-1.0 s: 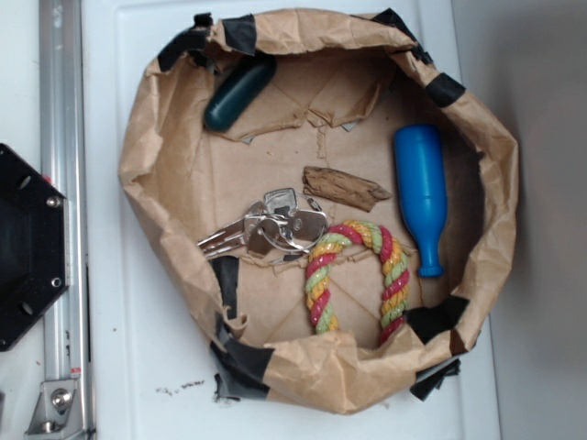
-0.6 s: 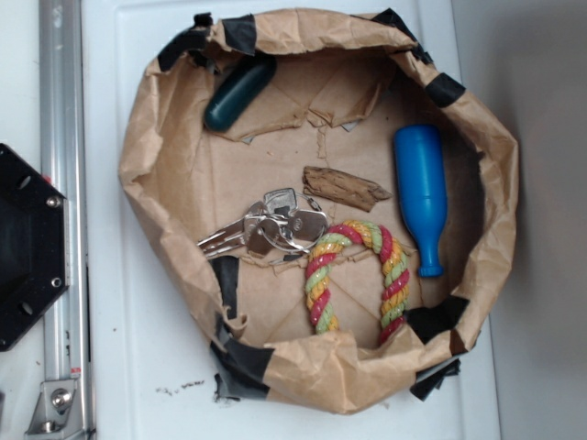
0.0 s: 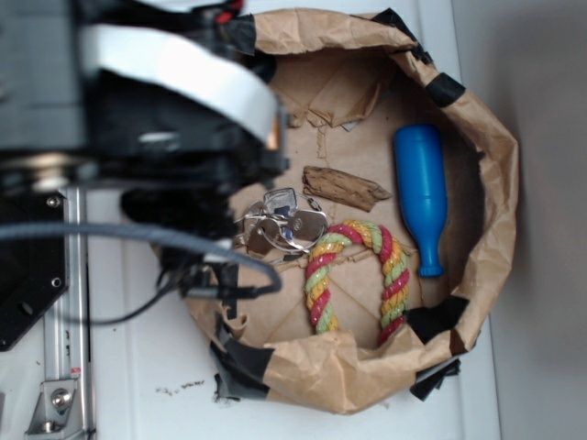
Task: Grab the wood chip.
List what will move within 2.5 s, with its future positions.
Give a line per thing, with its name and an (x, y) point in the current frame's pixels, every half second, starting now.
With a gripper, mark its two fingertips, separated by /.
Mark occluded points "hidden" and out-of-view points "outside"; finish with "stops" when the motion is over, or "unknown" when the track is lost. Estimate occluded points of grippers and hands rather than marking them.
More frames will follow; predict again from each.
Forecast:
brown wood chip: (345, 188) (345, 188) (347, 178) hidden (345, 170) hidden
black robot gripper: (188, 101)/(179, 206) (303, 105)/(290, 195) (356, 142)/(341, 206) (353, 157)/(345, 188) (323, 152)/(316, 185) (259, 148)/(251, 184)

